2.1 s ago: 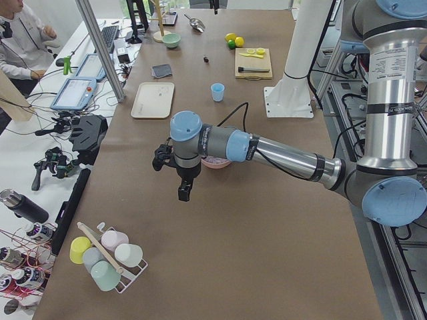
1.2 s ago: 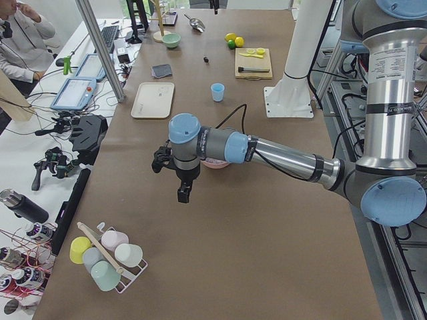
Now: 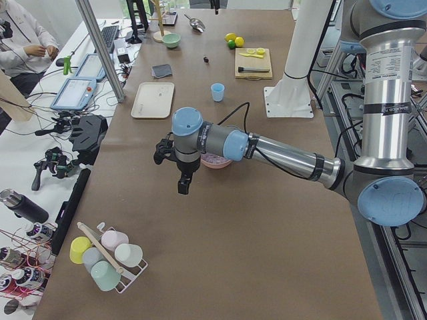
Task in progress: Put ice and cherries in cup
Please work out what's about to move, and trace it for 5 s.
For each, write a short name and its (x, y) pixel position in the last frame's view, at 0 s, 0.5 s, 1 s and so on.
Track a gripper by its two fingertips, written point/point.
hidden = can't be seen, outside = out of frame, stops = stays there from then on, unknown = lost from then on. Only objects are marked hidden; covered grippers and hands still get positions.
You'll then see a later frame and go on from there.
robot's left gripper: (186, 193)/(193, 173) (189, 180)/(198, 162) (195, 162)/(202, 145) (200, 153)/(206, 138) (206, 150)/(212, 138) (207, 147)/(213, 136) (205, 145)/(211, 135) (207, 147)/(213, 138) (209, 149)/(215, 139) (208, 152)/(215, 142) (209, 151)/(214, 143)

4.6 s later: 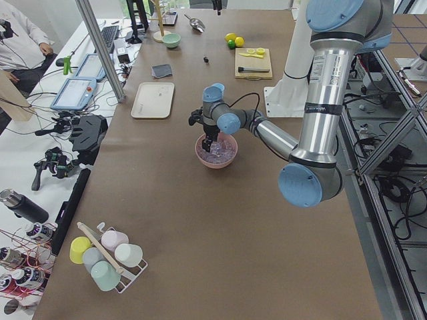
robot's left gripper: (208, 152)/(215, 142) (209, 151)/(214, 143) (210, 148)/(213, 144) (212, 144)/(212, 144) (212, 141)/(212, 141) (209, 148)/(214, 141) stops

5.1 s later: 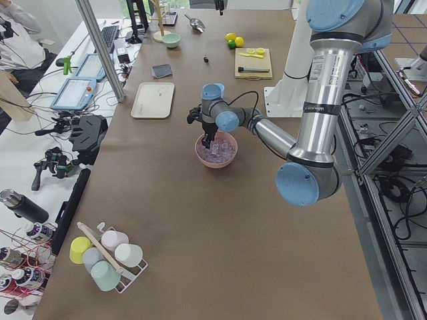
clear ice cube: (206, 147) (206, 141) (206, 130) (209, 114) (214, 99) (219, 89) (220, 87) hidden hidden hidden hidden
robot's left gripper: (208, 148)/(212, 141) (209, 144)/(213, 137) (207, 133)/(211, 126) (209, 115)/(212, 107) (217, 99)/(219, 92) (219, 88)/(220, 81) (220, 87)/(221, 80) (220, 87)/(222, 78) (220, 89)/(222, 78) (217, 105)/(219, 94) (224, 139)/(224, 126)

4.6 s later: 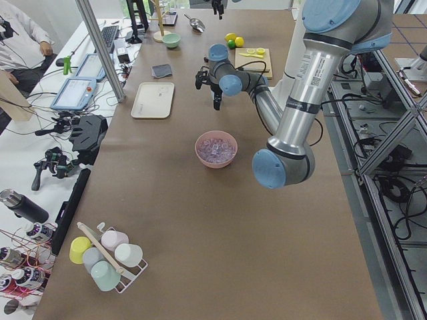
robot's left gripper: (218, 110)/(220, 98) (225, 141)/(224, 128) (223, 145)/(220, 134) (222, 147)/(219, 137) (222, 148)/(219, 138) (224, 150)/(221, 140) (224, 149)/(221, 143) (224, 146)/(222, 142) (221, 129)/(220, 124) (213, 101)/(211, 97) (211, 90)/(209, 86)
robot's right gripper: (221, 19)/(216, 14) (222, 20)/(216, 15) (221, 20)/(216, 15) (221, 20)/(216, 15) (222, 19)/(216, 15) (223, 19)/(218, 16) (223, 19)/(218, 16) (223, 19)/(218, 16) (219, 18)/(214, 14) (213, 21)/(208, 17) (211, 27)/(207, 23)

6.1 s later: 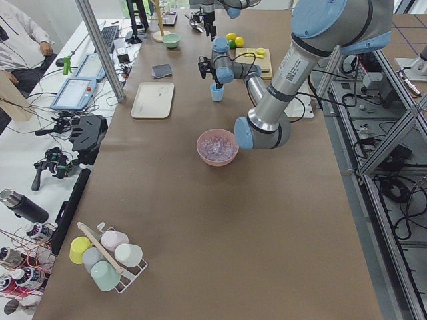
dark cherries: hidden hidden hidden (206, 59) (203, 56) (202, 54) (207, 61) (213, 73) hidden hidden hidden
robot's left gripper: (217, 88)/(215, 81) (220, 88)/(216, 75) (220, 95)/(217, 82) (216, 99)/(213, 86) (215, 99)/(212, 86) (208, 116)/(208, 101) (198, 144)/(202, 128) (194, 152)/(199, 136) (193, 151)/(198, 135) (193, 152)/(198, 136) (189, 157)/(195, 141)
robot's right gripper: (213, 41)/(208, 36) (210, 51)/(205, 45) (208, 57)/(204, 53) (207, 57)/(205, 54) (205, 54)/(205, 54) (203, 48)/(203, 48) (210, 59)/(210, 59) (218, 74)/(218, 73) (217, 77)/(217, 77) (216, 78)/(216, 78) (209, 74)/(209, 68)

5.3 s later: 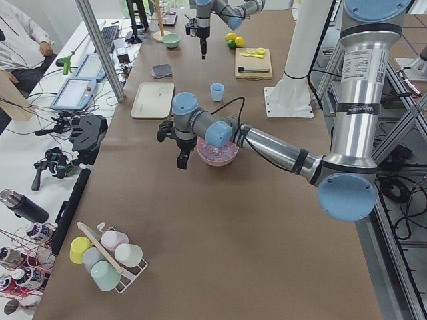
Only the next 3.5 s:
robot's left gripper: (184, 168)/(191, 152) (188, 193)/(196, 174) (191, 196)/(198, 177) (190, 201)/(197, 181) (189, 203)/(196, 183) (189, 206)/(195, 185) (189, 210)/(196, 188) (189, 210)/(195, 189)
robot's right gripper: (204, 59)/(203, 52) (204, 31)/(201, 25) (210, 16)/(206, 10) (211, 11)/(207, 5) (210, 10)/(206, 4) (212, 9)/(208, 3) (217, 9)/(213, 4) (217, 7)/(214, 2)

